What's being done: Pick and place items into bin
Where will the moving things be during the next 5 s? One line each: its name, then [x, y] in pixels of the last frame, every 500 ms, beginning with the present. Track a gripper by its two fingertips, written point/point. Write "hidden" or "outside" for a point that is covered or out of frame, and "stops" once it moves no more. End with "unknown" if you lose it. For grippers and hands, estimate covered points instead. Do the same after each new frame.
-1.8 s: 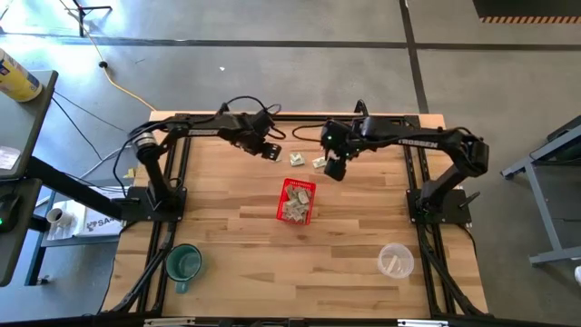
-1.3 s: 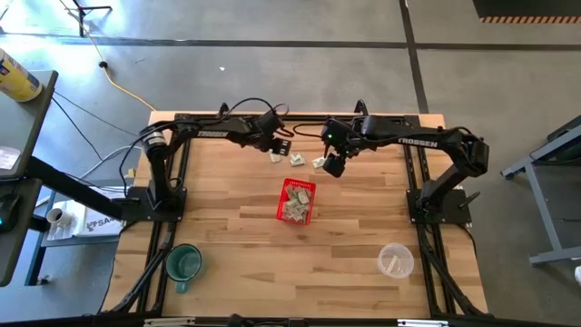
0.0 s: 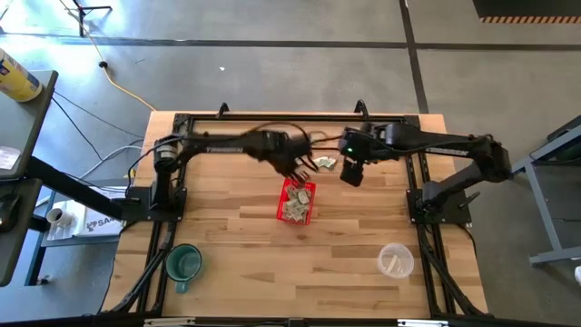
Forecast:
small white packet: [320, 163] [320, 163] [320, 163] [320, 163] [320, 162] [320, 162] hidden [299, 191] stops
robot's left gripper: [289, 169]/[289, 169] [297, 198]/[300, 201] [279, 179]/[286, 188] [246, 161]/[251, 164] [258, 163]/[261, 166] [258, 163]/[261, 166] [260, 164]/[264, 167] [263, 182]/[267, 184] [279, 165]/[283, 168] [289, 153]/[295, 158] [292, 152]/[300, 159]
robot's right gripper: [345, 164]/[351, 150] [365, 161]/[374, 148] [349, 169]/[353, 155] [337, 166]/[339, 154] [332, 167]/[332, 155] [336, 170]/[336, 163] [331, 182]/[331, 182] [301, 196]/[301, 194] [317, 183]/[318, 167] [338, 153]/[346, 136] [340, 152]/[350, 137]

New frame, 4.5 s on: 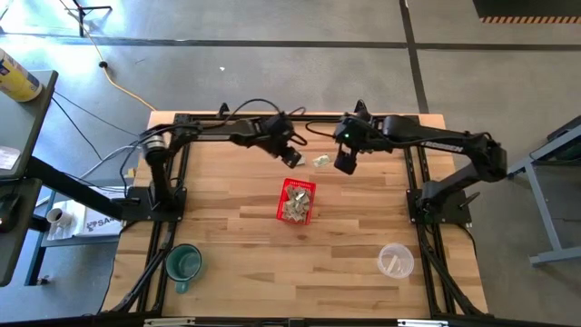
small white packet: [297, 159] [297, 160] [297, 160] [297, 161] [290, 169] hidden hidden hidden hidden hidden hidden
robot's left gripper: [289, 153]/[295, 158] [292, 152]/[300, 159] [289, 152]/[297, 158] [290, 154]/[293, 156] [281, 166]/[282, 166] [288, 158]/[288, 158] [293, 199]/[295, 202] [275, 161]/[281, 170] [278, 166]/[284, 177] [281, 169]/[286, 179] [283, 165]/[284, 165]

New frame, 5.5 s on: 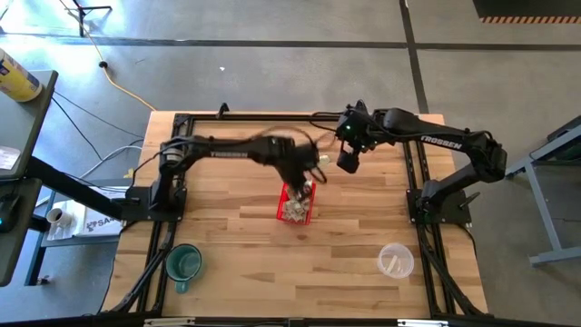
small white packet: [321, 161] [321, 161] [321, 161] [321, 161] [321, 161] [321, 162] [321, 164] hidden [295, 197] stops
robot's left gripper: [300, 183]/[301, 185] [284, 199]/[288, 204] [269, 179]/[274, 188] [246, 150]/[253, 157] [243, 142]/[250, 148] [246, 140]/[253, 147] [246, 140]/[253, 147] [244, 144]/[251, 150] [251, 167]/[258, 172] [292, 188]/[292, 196] [245, 162]/[243, 170]
robot's right gripper: [341, 156]/[348, 141] [339, 165]/[344, 149] [327, 170]/[327, 154] [319, 166]/[317, 151] [326, 164]/[328, 150] [329, 168]/[331, 156] [329, 169]/[329, 169] [303, 195]/[303, 192] [310, 197]/[311, 184] [331, 202]/[328, 186] [359, 186]/[350, 173]

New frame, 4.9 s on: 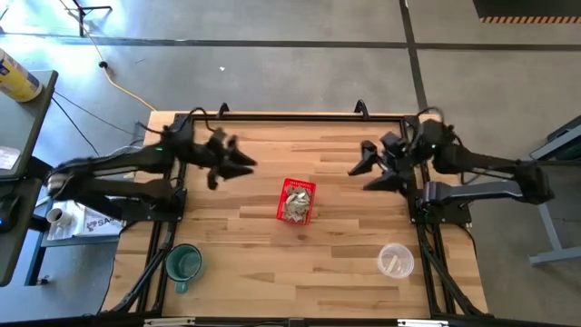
robot's left gripper: [260, 165]/[256, 173] [228, 174]/[225, 182] [231, 198]/[231, 204] [226, 196]/[225, 202] [226, 204]/[224, 211] [227, 203]/[224, 210] [231, 187]/[229, 194] [232, 187]/[229, 193] [232, 182]/[231, 192] stops
robot's right gripper: [361, 187]/[347, 175] [381, 183]/[372, 169] [371, 197]/[365, 184] [367, 195]/[363, 183] [367, 201]/[363, 188] [370, 200]/[364, 187] [371, 196]/[365, 184] [370, 196]/[365, 184] [372, 199]/[365, 186] [368, 202]/[363, 188] [364, 195]/[364, 177]

